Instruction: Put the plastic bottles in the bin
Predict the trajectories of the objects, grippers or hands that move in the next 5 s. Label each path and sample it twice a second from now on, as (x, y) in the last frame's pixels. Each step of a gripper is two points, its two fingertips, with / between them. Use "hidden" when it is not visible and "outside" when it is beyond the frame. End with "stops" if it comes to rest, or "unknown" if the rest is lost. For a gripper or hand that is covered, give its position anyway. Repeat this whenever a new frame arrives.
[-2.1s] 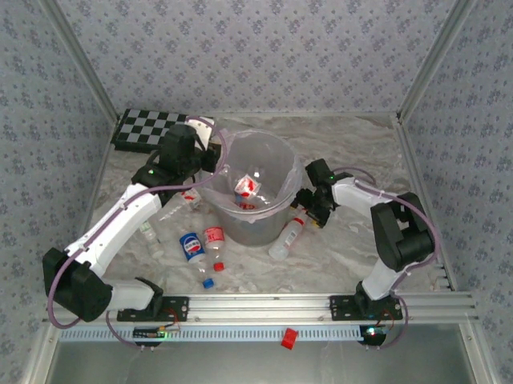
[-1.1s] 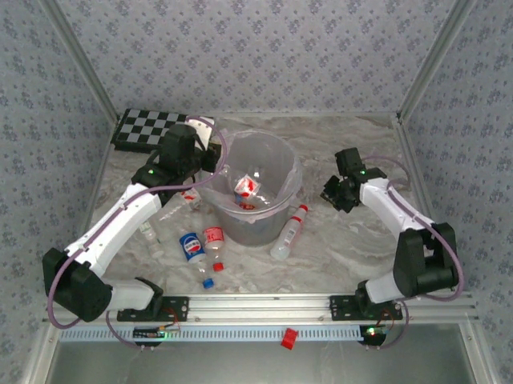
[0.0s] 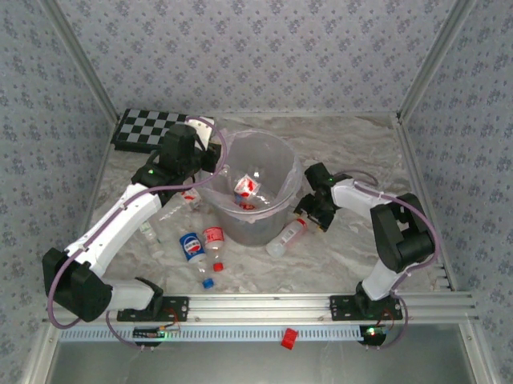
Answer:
white bottle with red cap: (286, 238) (305, 232) (341, 166) (273, 144) (246, 167) (243, 181) (243, 194) (241, 198) (241, 198) (240, 199) (248, 194)
robot's right gripper: (300, 215)/(315, 226) (320, 204)/(324, 207) (358, 132)/(364, 134) (279, 96)/(284, 94) (245, 139)/(249, 137) (242, 158)/(247, 157) (236, 177)/(243, 173) (245, 152)/(259, 144) (235, 167)/(236, 167) (241, 171)/(242, 170) (284, 136)/(298, 135)

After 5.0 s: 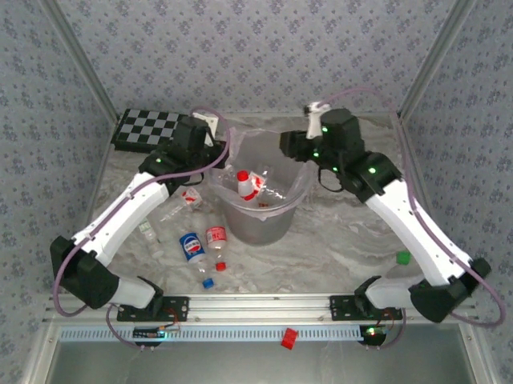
grey bin with plastic liner: (261, 185) (286, 182) (286, 182) (286, 182) (286, 182) (286, 182) (277, 181) (269, 180) stops
white bottle with red cap: (248, 194) (273, 189) (273, 189) (273, 189) (273, 189) (273, 189) (264, 188) (256, 187) stops
clear bottle with green label: (149, 236) (149, 236) (149, 236) (149, 236) hidden hidden hidden (220, 105) (269, 125) (287, 163) (290, 172)
second clear bottle with white cap: (256, 183) (281, 178) (281, 178) (281, 178) (281, 178) (281, 178) (274, 178) (267, 177) stops
robot's left gripper: (220, 147)/(225, 147) (246, 140)/(261, 142) (208, 134)/(239, 136) (126, 216)/(156, 200) (140, 254)/(160, 238) (149, 253)/(157, 244) (137, 229)/(144, 220) (193, 149)/(204, 148) (265, 157)/(275, 160) (264, 165)/(283, 173) (284, 144)/(292, 147)
robot's right gripper: (282, 137)/(296, 135) (333, 154)/(357, 165) (323, 154)/(344, 165) (322, 152)/(343, 163) (324, 152)/(344, 163) (324, 152)/(343, 164) (321, 148)/(339, 161) (298, 151)/(314, 160) (313, 146)/(330, 157) (340, 149)/(355, 164) (335, 149)/(350, 164)

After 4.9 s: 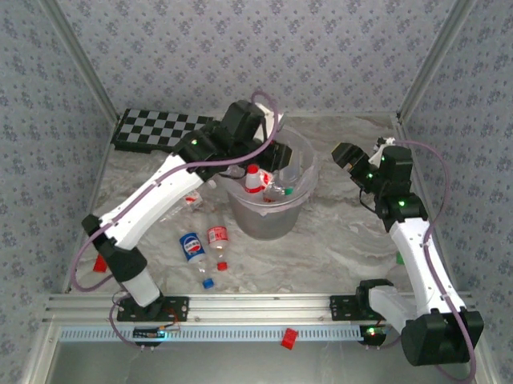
Pepsi bottle with blue cap: (193, 250) (193, 250) (193, 250) (193, 250) (193, 250) (193, 250) (191, 243) (200, 184) (223, 168) (231, 164) (275, 122)
robot's left gripper: (276, 151)/(288, 155) (300, 165)/(303, 166) (288, 183)/(294, 185) (241, 135)/(259, 139) (177, 192)/(197, 187) (181, 256)/(201, 244) (185, 251)/(194, 244) (187, 188)/(197, 186) (220, 172)/(227, 177) (223, 167)/(230, 172) (193, 135)/(221, 144)
robot's right gripper: (336, 149)/(350, 164) (336, 150)/(350, 164) (331, 149)/(345, 164) (330, 150)/(344, 164) (329, 151)/(343, 165) (326, 152)/(341, 166) (326, 151)/(340, 165) (325, 117)/(340, 125) (242, 124)/(259, 115) (227, 135)/(238, 130) (283, 93)/(298, 88)

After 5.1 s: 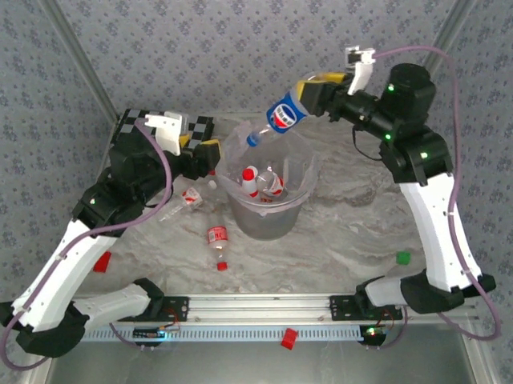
white bottle with red cap: (252, 191) (252, 191) (252, 196) (252, 201) (252, 202) (252, 202) (252, 202) (252, 202) (252, 202) (252, 202) (256, 200)
Pepsi bottle with blue cap: (285, 112) (265, 127) (259, 143) (253, 159) (251, 166) stops
cola bottle with red label: (217, 237) (217, 237) (217, 237) (217, 237) (217, 237) (217, 237) (217, 236) (213, 226) (203, 204) (198, 160) (220, 162)
robot's left gripper: (190, 136)/(217, 142) (206, 164)/(221, 165) (215, 167)/(225, 167) (217, 164)/(226, 164) (199, 161)/(221, 161) (163, 182)/(193, 180) (202, 242)/(222, 234) (207, 240)/(220, 233) (197, 219)/(208, 215) (192, 172)/(204, 173) (209, 172)/(220, 176)
robot's right gripper: (299, 84)/(315, 79) (270, 99)/(286, 94) (239, 135)/(253, 127) (241, 157)/(255, 150) (252, 133)/(279, 123) (300, 143)/(328, 146) (337, 147)/(361, 159) (334, 147)/(358, 158) (314, 143)/(333, 148) (262, 117)/(283, 108) (226, 129)/(245, 122)

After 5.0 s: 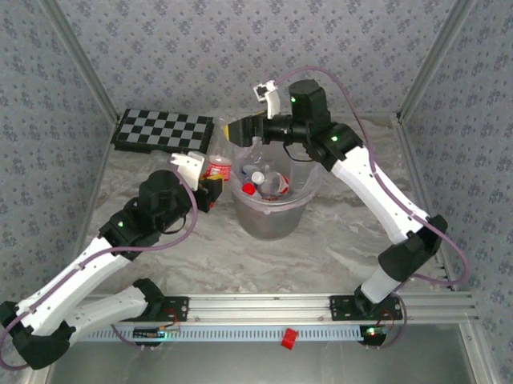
Pepsi bottle with blue cap: (252, 166) (256, 166) (256, 167) (256, 167) (256, 167) (257, 167) (258, 166) (260, 165) stops
cola bottle with red label: (220, 162) (227, 160) (246, 146) (285, 118) (270, 145) (258, 168) (256, 178) (256, 179) stops
second clear bottle with white cap: (275, 184) (279, 184) (279, 186) (279, 186) (279, 184) (279, 182) (278, 181) (277, 180) (281, 173) stops
robot's left gripper: (210, 172)/(221, 176) (214, 172)/(226, 177) (204, 163)/(233, 177) (215, 167)/(245, 175) (213, 167)/(243, 173) (211, 168)/(241, 173) (211, 168)/(240, 173) (197, 166)/(228, 172) (161, 187)/(193, 186) (165, 200)/(194, 202) (169, 208)/(192, 209)
robot's right gripper: (225, 129)/(245, 123) (225, 129)/(235, 125) (252, 103)/(263, 96) (291, 93)/(307, 85) (263, 119)/(277, 110) (244, 150)/(256, 141) (246, 155)/(265, 142) (256, 139)/(268, 133) (255, 141)/(270, 134) (306, 138)/(330, 131) (327, 147)/(352, 145)

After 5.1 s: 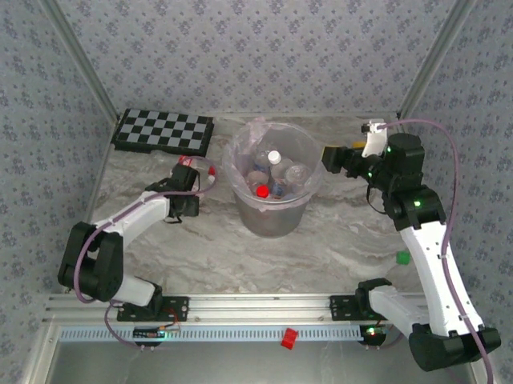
clear bottle with green label: (294, 178) (294, 178) (294, 178) (294, 178) (294, 178) (292, 179) (286, 178) (279, 174) (278, 173) stops
clear bottle with white cap: (185, 197) (184, 193) (185, 192) (189, 175) (201, 161) (222, 162) (237, 153) (245, 134) (280, 107) (284, 113) (278, 127)
second clear bottle with white cap: (281, 170) (281, 170) (281, 170) (281, 170) (281, 170) (288, 166) (293, 163) stops
robot's left gripper: (171, 207)/(191, 207) (173, 205)/(189, 205) (176, 209)/(200, 208) (182, 196)/(198, 196) (186, 177)/(199, 180) (222, 182)/(233, 190) (214, 175)/(225, 181) (206, 169)/(231, 184) (206, 167)/(233, 179) (207, 167)/(236, 176) (207, 166)/(235, 172)
robot's right gripper: (326, 148)/(353, 146) (317, 148)/(340, 146) (319, 149)/(342, 146) (293, 166)/(311, 152) (248, 140)/(265, 124) (220, 131)/(231, 122) (222, 135)/(232, 128) (236, 114)/(242, 110) (310, 72)/(320, 68) (276, 99)/(285, 94) (273, 105)/(281, 99)

